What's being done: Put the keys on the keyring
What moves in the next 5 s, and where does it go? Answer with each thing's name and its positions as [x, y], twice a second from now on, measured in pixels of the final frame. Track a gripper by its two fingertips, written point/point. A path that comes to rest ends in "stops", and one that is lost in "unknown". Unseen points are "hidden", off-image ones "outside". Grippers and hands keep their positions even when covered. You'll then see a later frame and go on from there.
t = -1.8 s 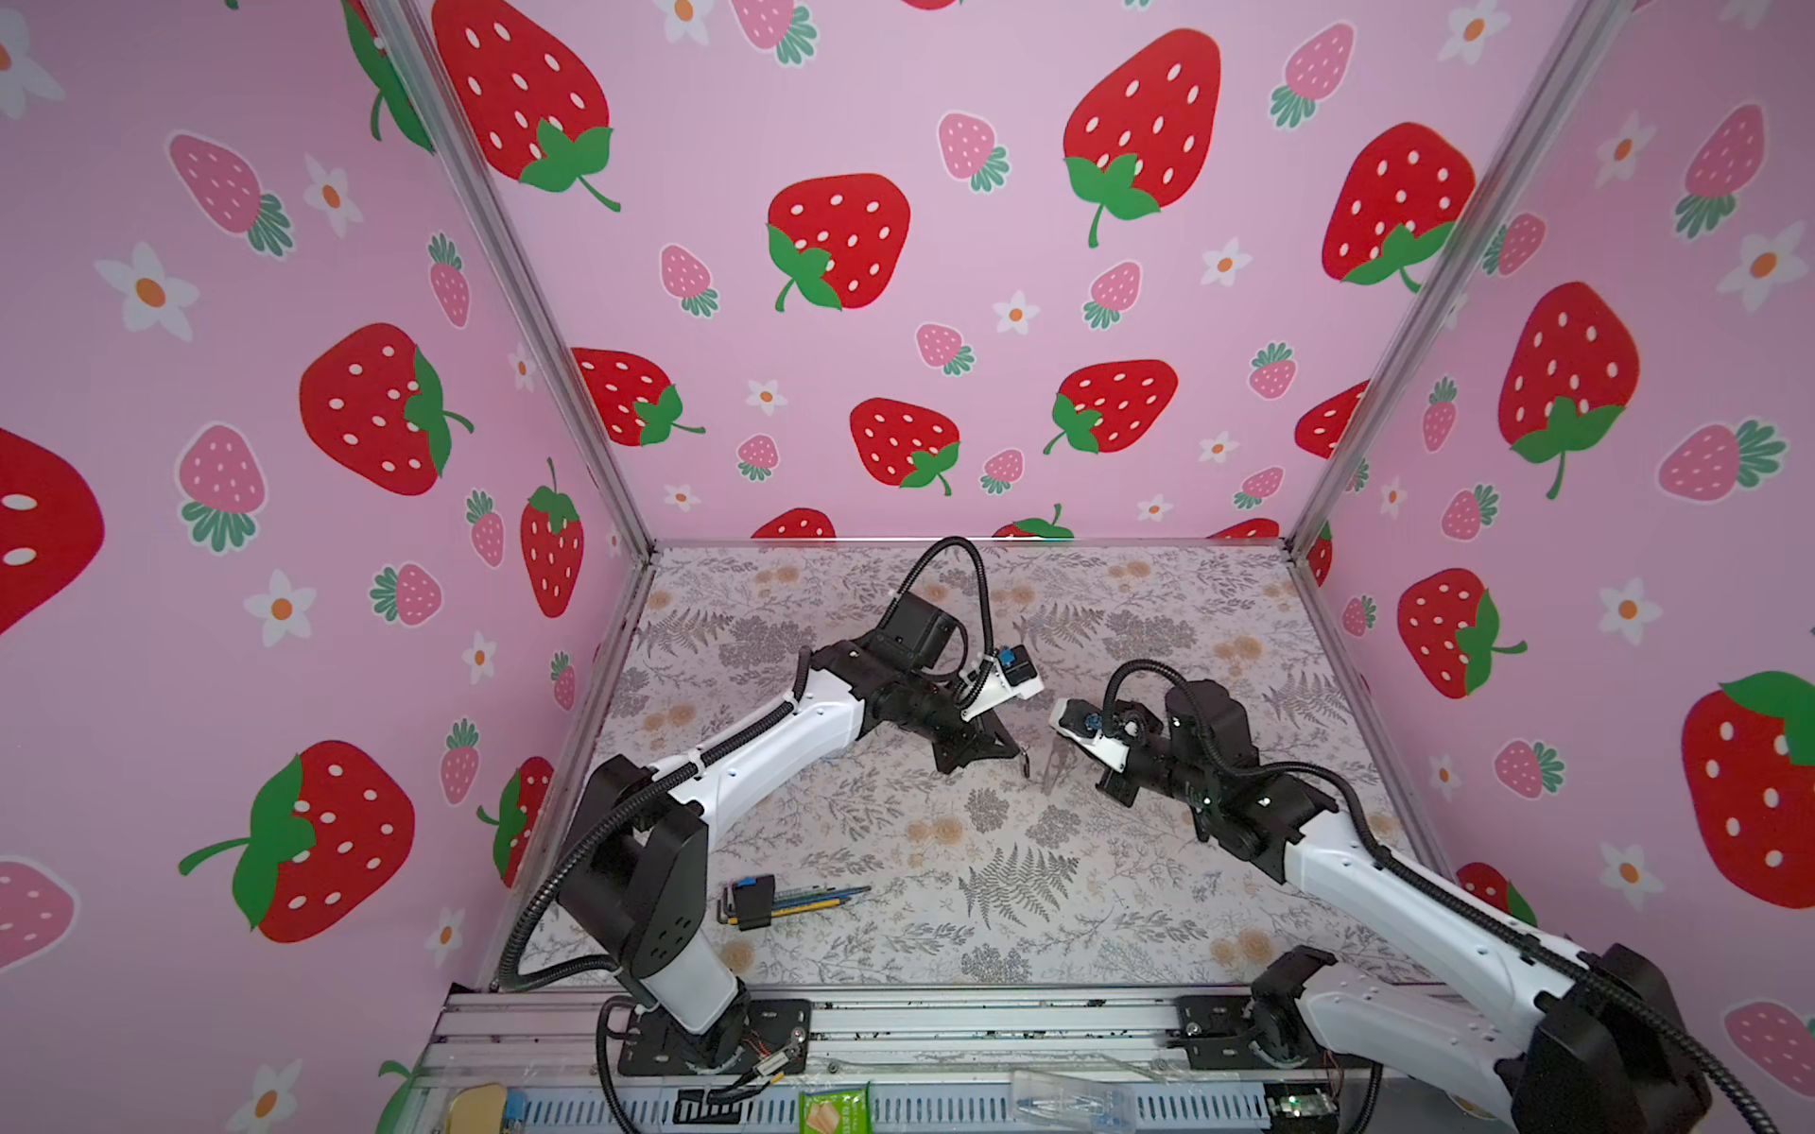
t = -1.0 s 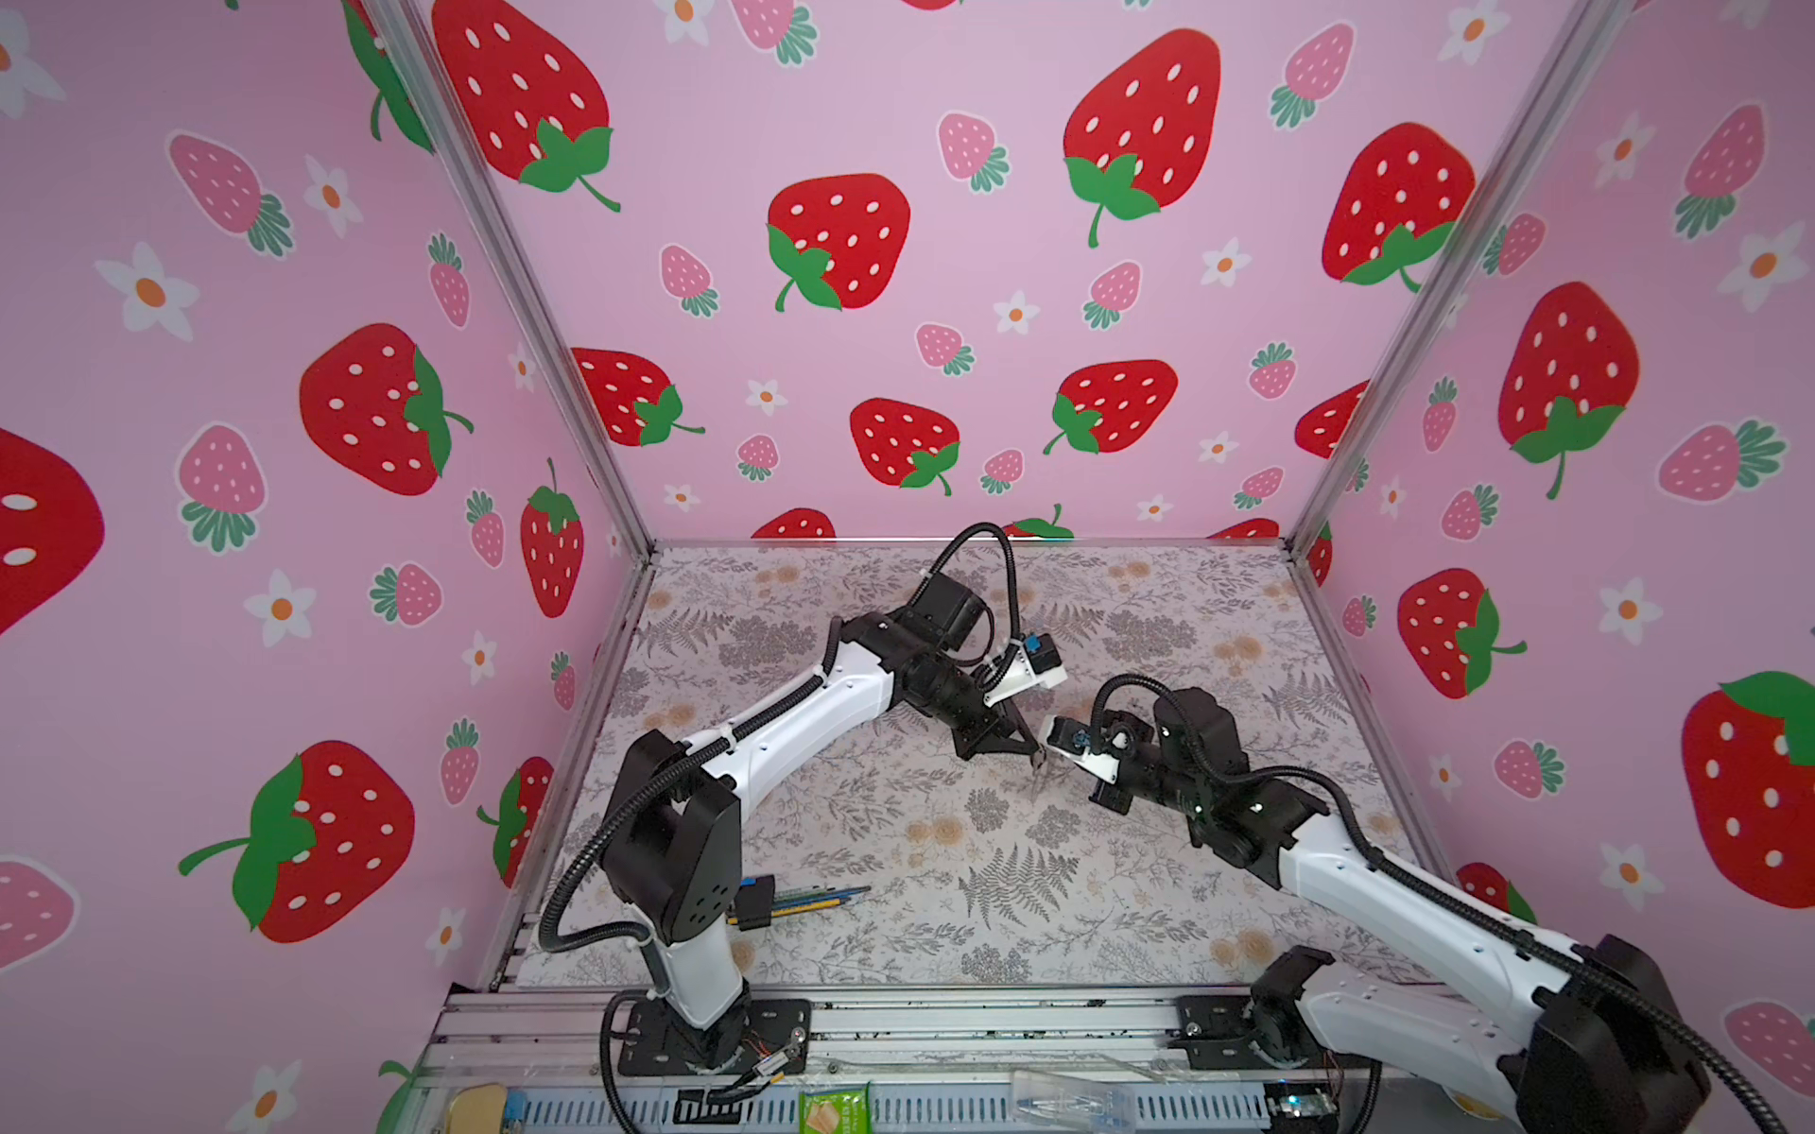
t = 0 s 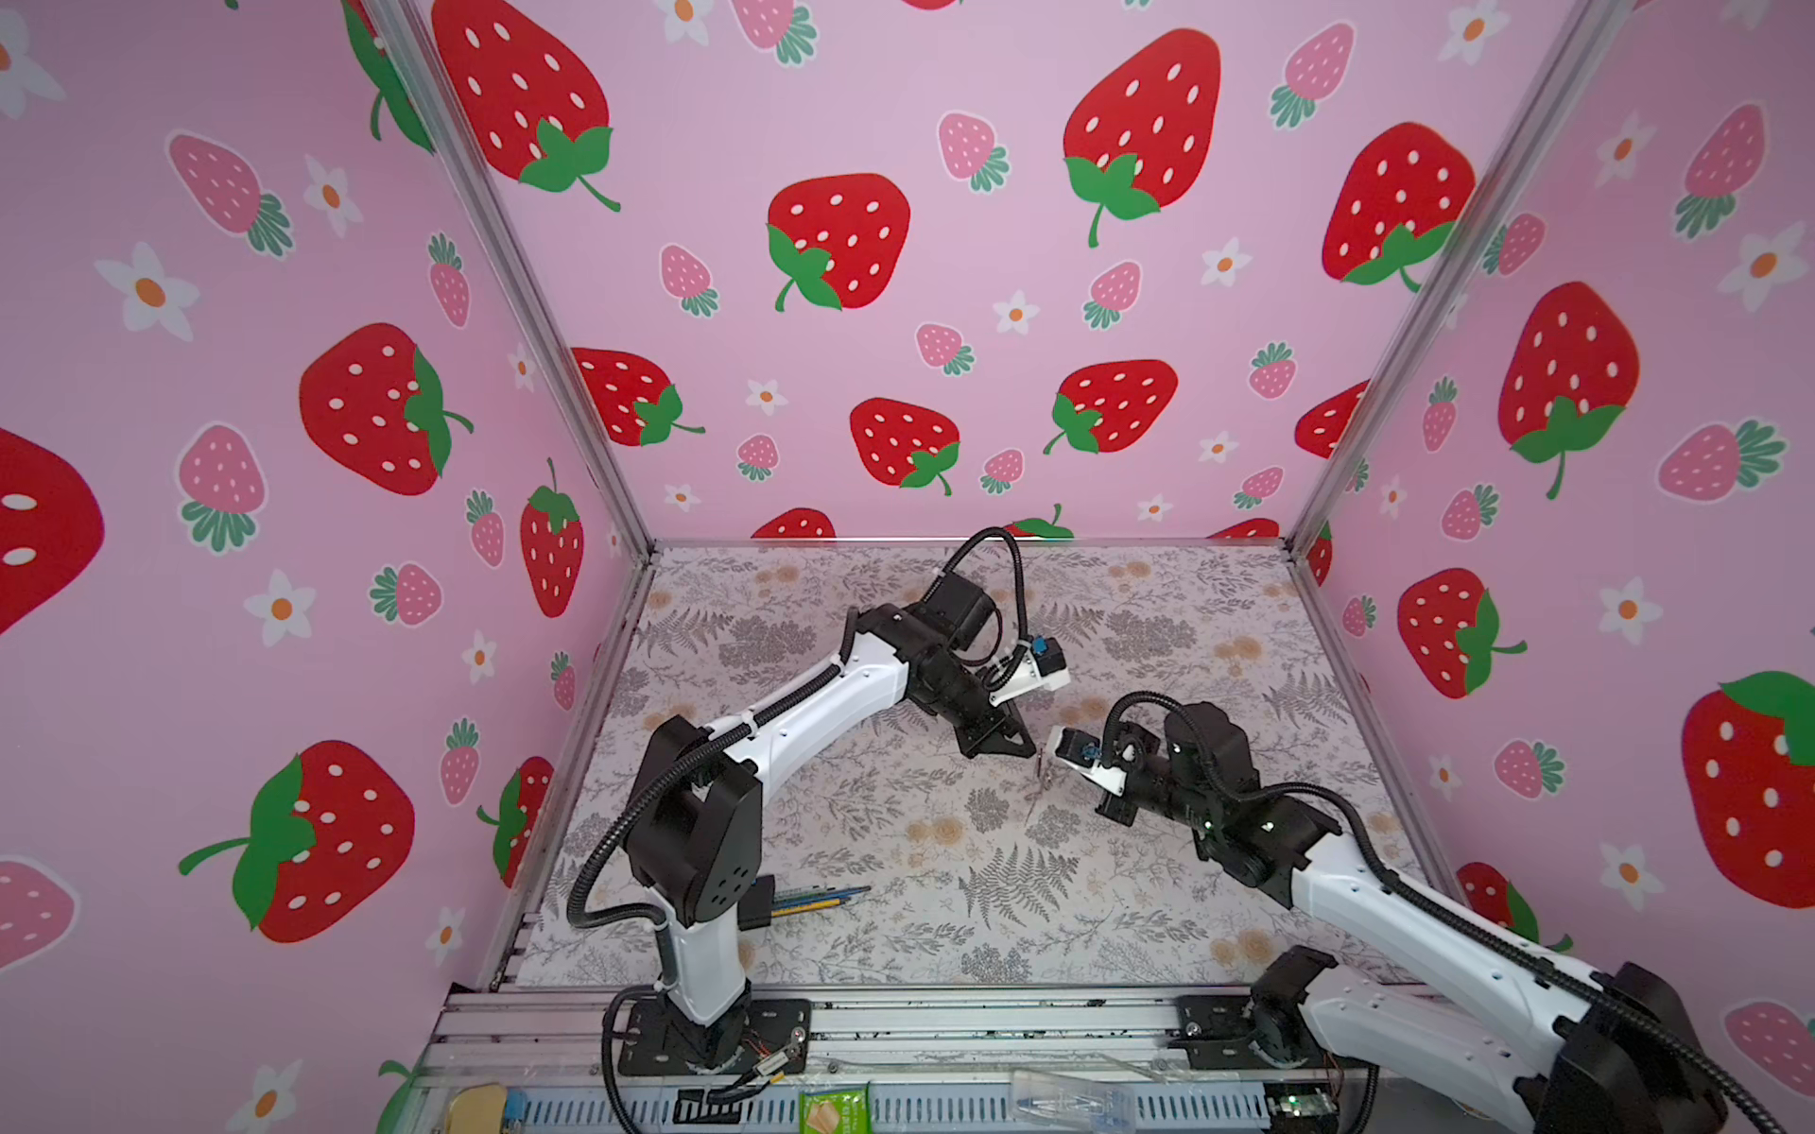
robot's right gripper: [1056, 748]/[1056, 748] [1045, 758]/[1045, 758] [1030, 762]/[1030, 762] [1022, 774]/[1022, 773] [1022, 774]/[1022, 774] [1022, 775]/[1022, 775] [1023, 774]/[1026, 757] [1041, 763]/[1047, 743] [1039, 761]/[1042, 746] [1034, 762]/[1037, 751] [1034, 759]/[1034, 759]

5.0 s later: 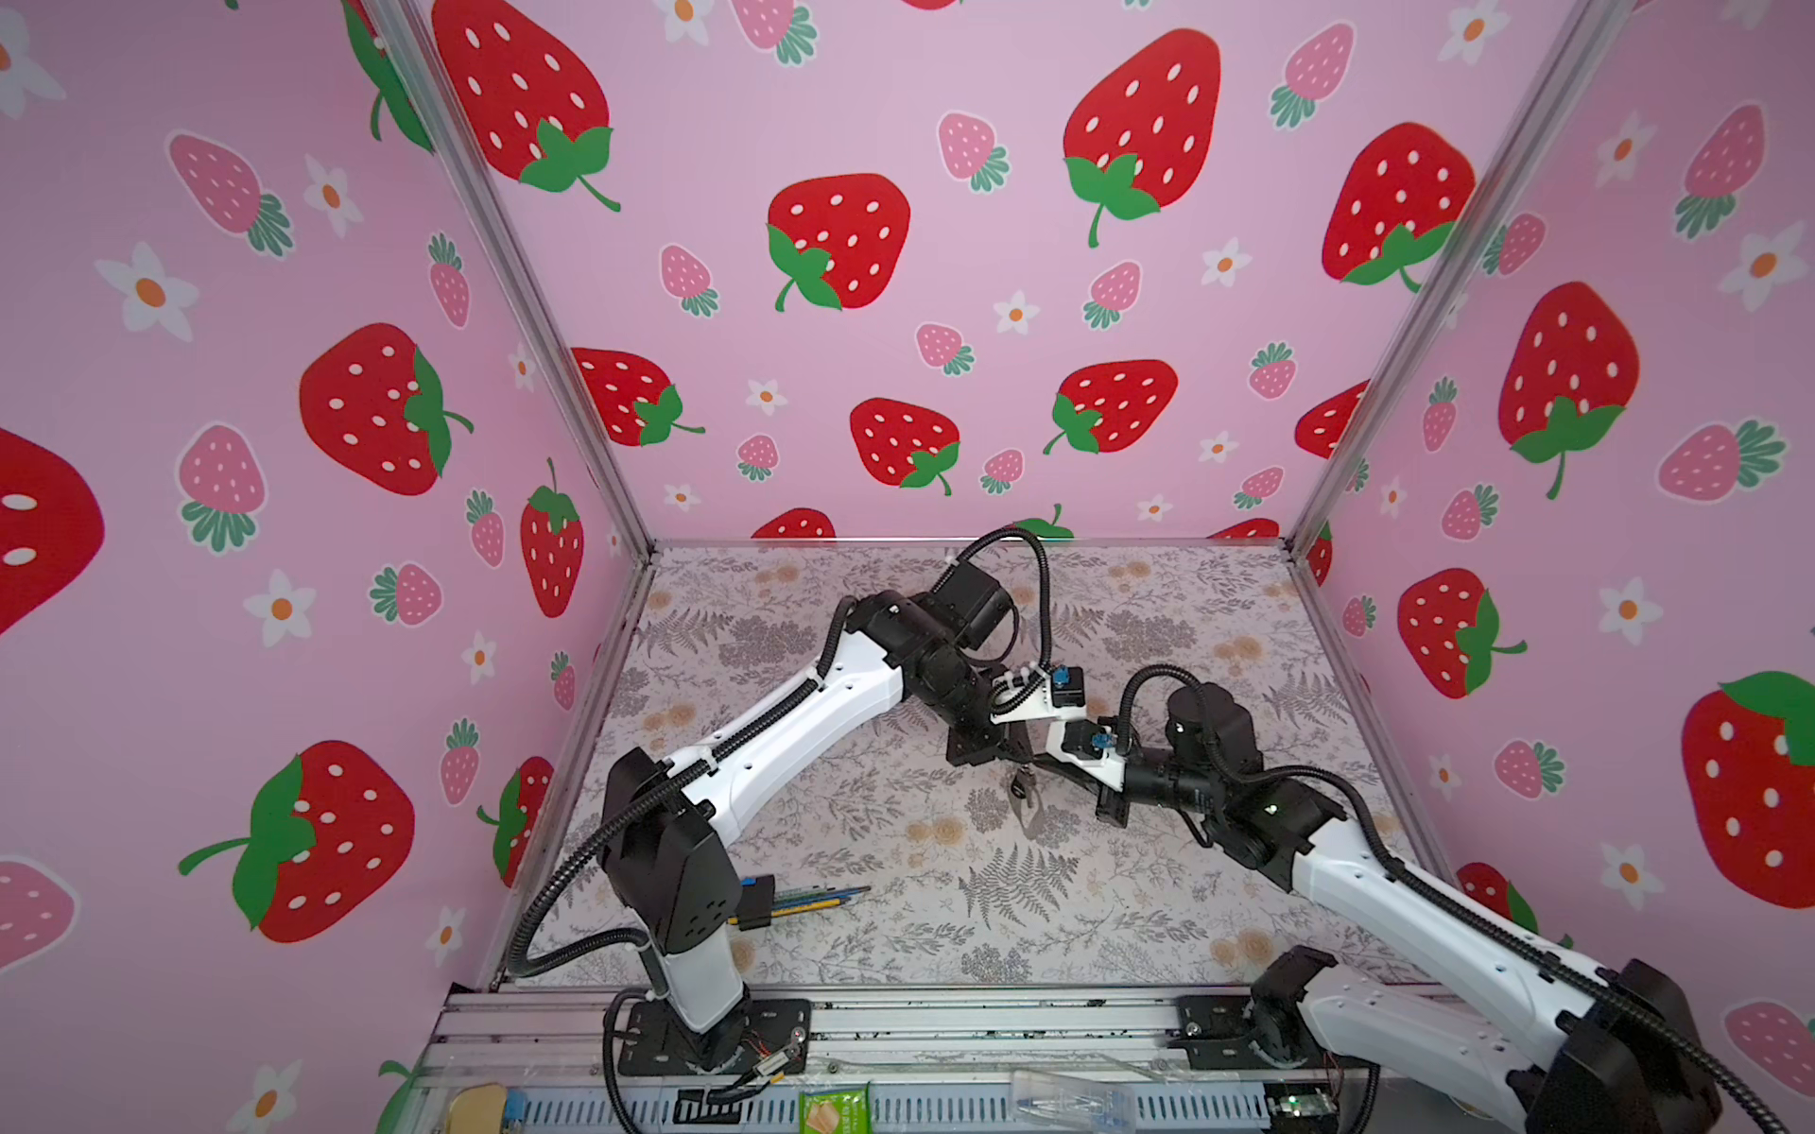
flat metal keyring plate: [1021, 799] [1026, 795] [1012, 773] [1013, 757] [1017, 761] [1022, 768] [1026, 774] [1024, 777] [1031, 774] stops
key with black tag: [1018, 788] [1012, 773] [1010, 753] [1013, 743] [1017, 743] [1022, 747] [1024, 751] [1024, 754] [1029, 752] hidden hidden
robot's left gripper: [1034, 757]/[1034, 757] [991, 702]/[998, 728] [992, 723]/[997, 750] [1003, 707]/[1022, 785] [993, 700]/[1016, 779] [974, 688]/[1003, 765] [993, 715]/[1008, 768] [1017, 727]/[1026, 768] [1027, 739]/[1031, 759] [1036, 747]/[1038, 756] [1043, 738]/[1044, 742]
robot's right gripper: [1034, 760]/[1034, 759] [1029, 764]/[1029, 763] [1026, 738]/[1026, 738] [1026, 721]/[1027, 721] [1029, 724]/[1029, 723] [1040, 728]/[1040, 728] [1039, 735]/[1039, 735] [1040, 733]/[1040, 733] [1043, 730]/[1043, 729] [1048, 719]/[1048, 719] [1055, 714]/[1055, 714]

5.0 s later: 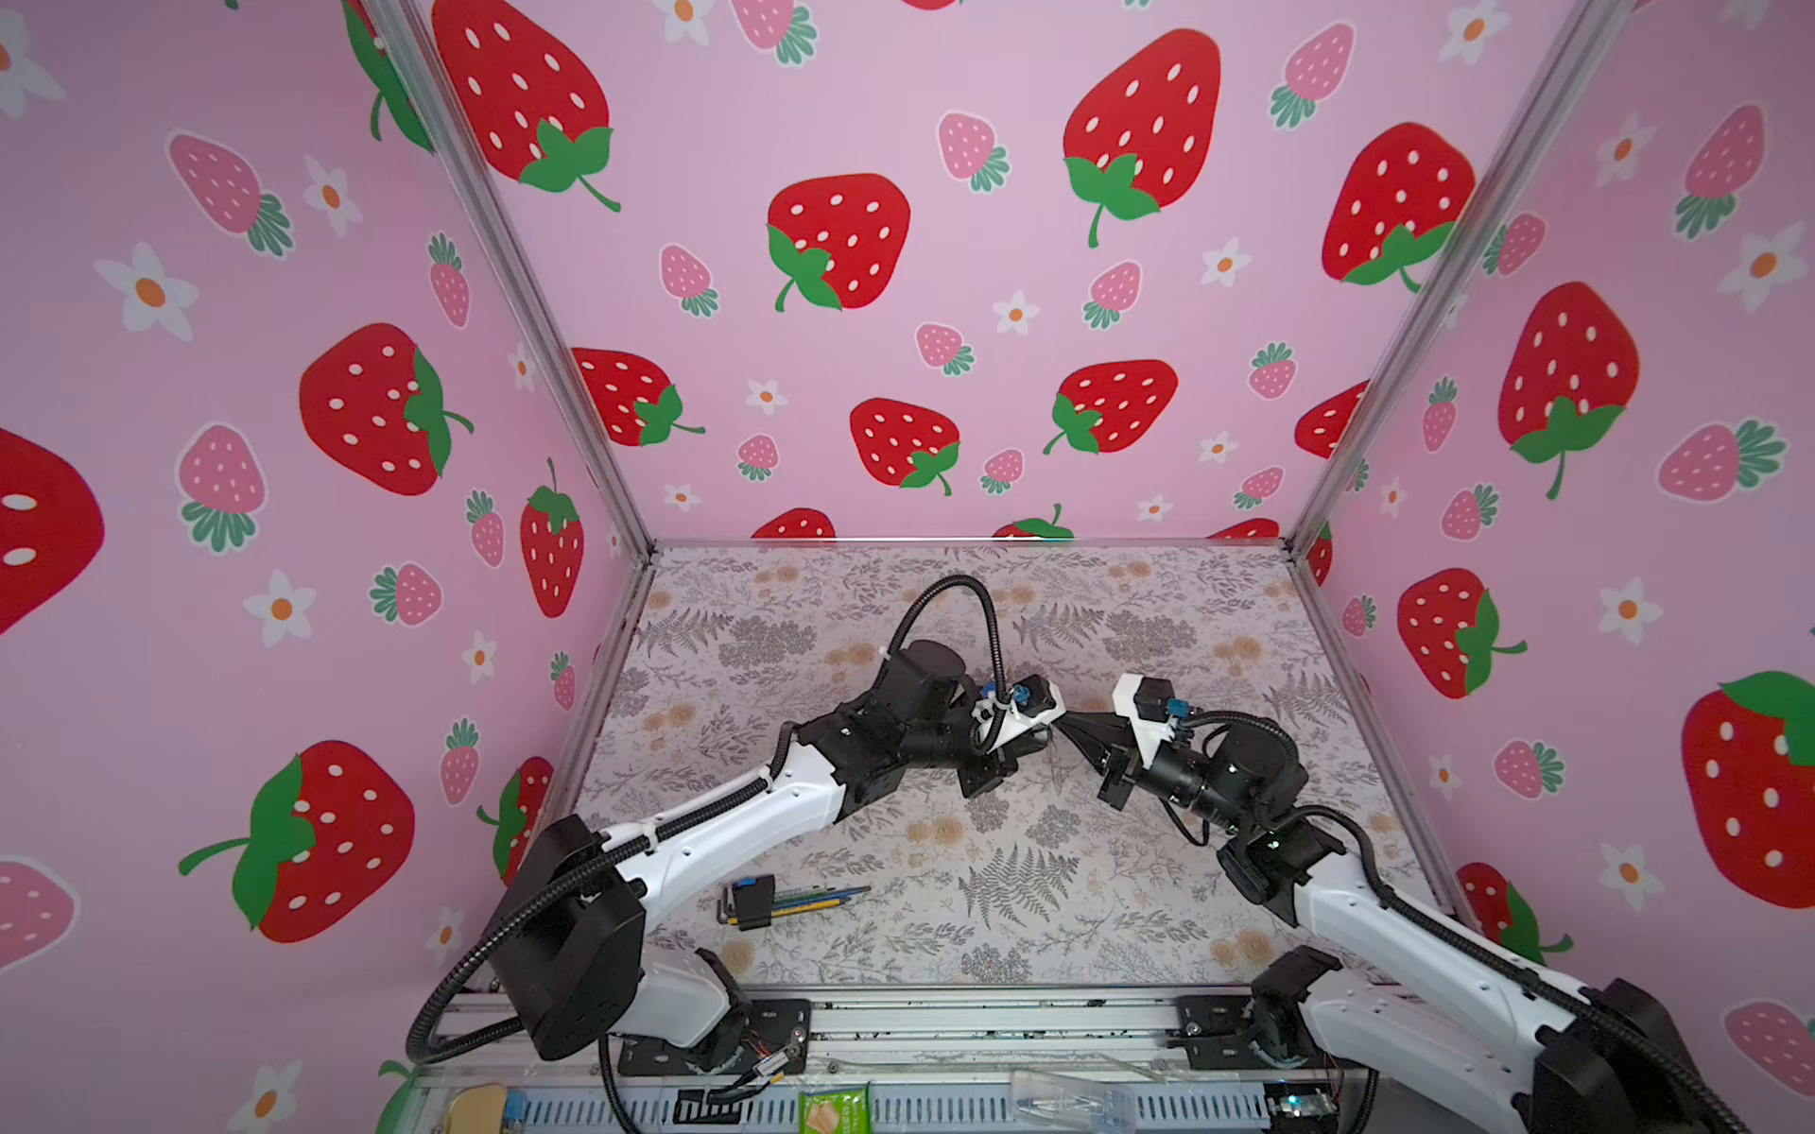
flat metal keyring plate: [1035, 760] [1026, 774] [1013, 790] stops
robot's left gripper: [1042, 739]/[1043, 743] [1020, 706]/[1036, 751] [993, 700]/[1001, 742] [1008, 723]/[1011, 754] [1013, 733]/[1014, 754] [1016, 748]/[1016, 749] [1014, 737]/[1015, 738] [1022, 740]/[1022, 741] stops
robot's right gripper: [1054, 715]/[1054, 715] [1054, 722]/[1054, 722] [1037, 749]/[1037, 748] [1033, 747]/[1034, 746] [1029, 747]/[1029, 747] [1025, 751]/[1025, 751] [1037, 743]/[1043, 728] stops

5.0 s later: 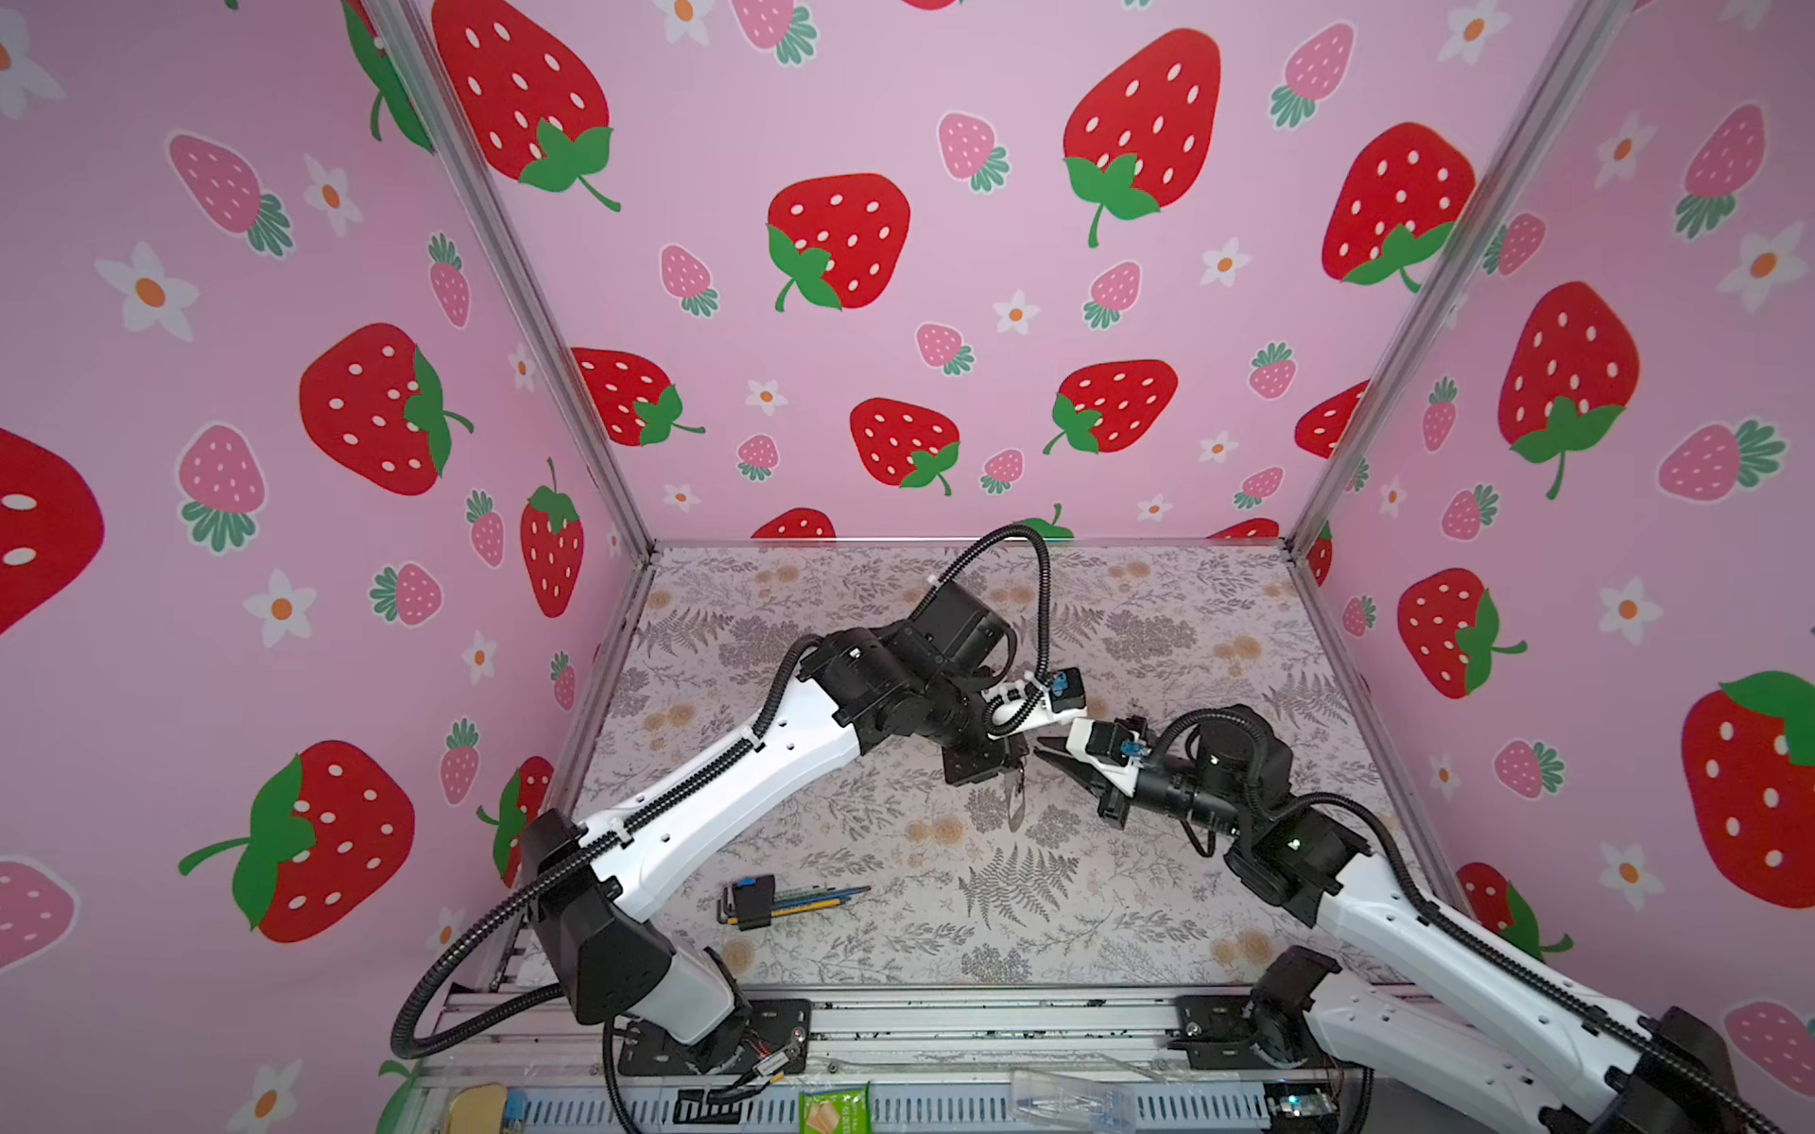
key with black tag: [1015, 777] [1011, 775] [1014, 769] [1020, 761] [1012, 747] [1005, 738] [1004, 741] [1005, 741] [1006, 739] [1007, 737] hidden
robot's left gripper: [1029, 750]/[1029, 751] [1029, 750]/[1029, 750] [1025, 746]/[1025, 746] [994, 688]/[1013, 727] [965, 701]/[978, 716] [976, 721]/[992, 746] [993, 734]/[1009, 768] [993, 730]/[1011, 769] [995, 725]/[1008, 756] [1003, 738]/[1009, 753] [1017, 742]/[1020, 749]

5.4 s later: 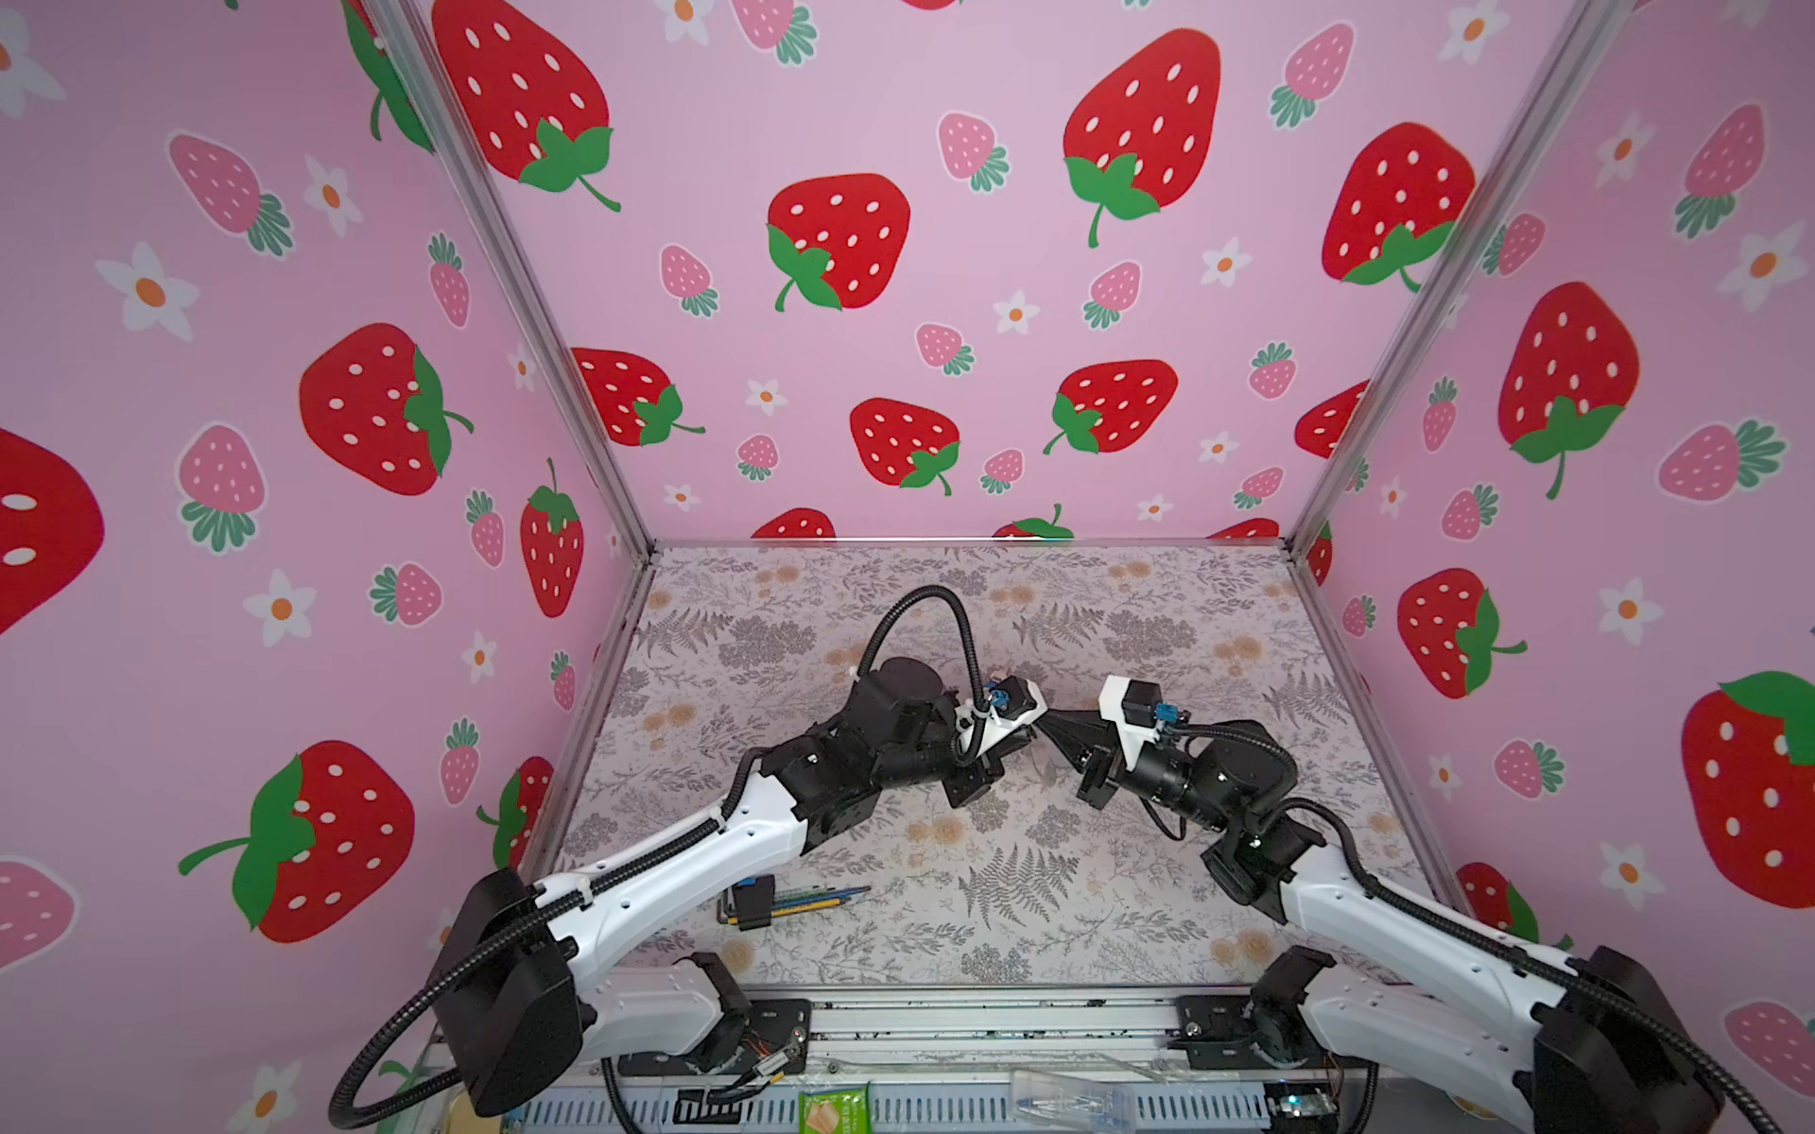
flat metal keyring plate: [1024, 763] [1028, 768] [1021, 778] [1008, 786] [1009, 785] [1021, 777] [1031, 771] [1045, 748] [1096, 718] [1095, 739] [1041, 771]
robot's left gripper: [1024, 736]/[1026, 740] [1035, 746]/[1036, 749] [1022, 750]/[1023, 754] [1006, 747]/[1006, 751] [994, 737]/[994, 741] [1007, 741]/[1007, 744] [1014, 722]/[1015, 725] [1016, 720]/[1016, 723] [1110, 701]/[1112, 704] [1062, 745]/[1063, 747] [976, 772]/[977, 774]
robot's right gripper: [1031, 712]/[1032, 712] [1037, 716]/[1038, 716] [1038, 736]/[1038, 736] [1035, 742]/[1035, 741] [1024, 738]/[1024, 738] [1030, 732]/[1030, 732] [1050, 735]/[1050, 735] [1052, 743]/[1063, 726] [1176, 695]/[1214, 686] [1166, 693]/[1202, 684] [1158, 710]/[1194, 702]

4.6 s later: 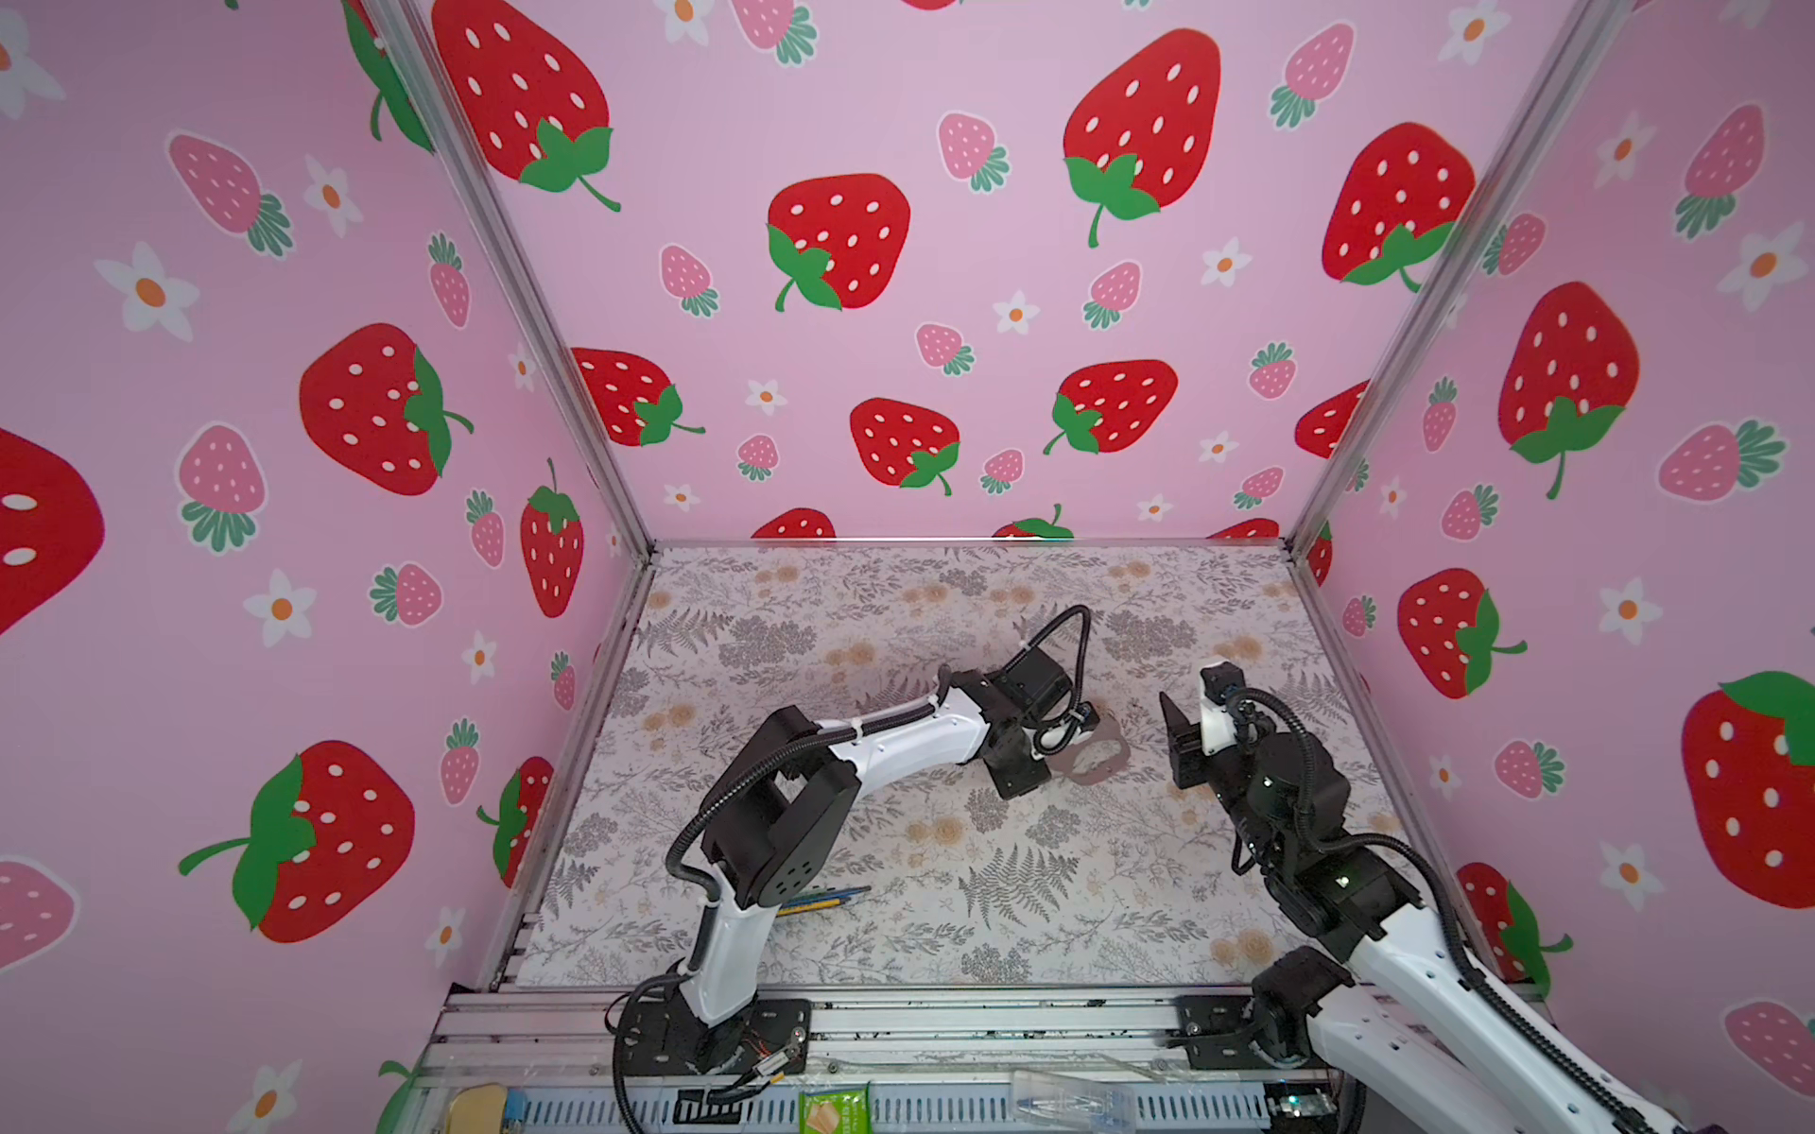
flat metal keyring plate: [1089, 748] [1038, 772] stops
robot's left gripper: [1032, 761]/[1033, 764] [970, 776]/[971, 778] [943, 767]/[956, 793] [899, 706]/[922, 733] [870, 647]/[931, 675] [882, 658]/[942, 681] [902, 663]/[962, 689] [922, 671]/[981, 704] stops
robot's right gripper: [1165, 694]/[1201, 685] [1154, 715]/[1190, 706] [1146, 731]/[1184, 720] [1119, 738]/[1153, 723] [1058, 721]/[1081, 706] [1040, 701]/[1054, 696] [1053, 714]/[1071, 712] [1072, 721]/[1089, 723] stops

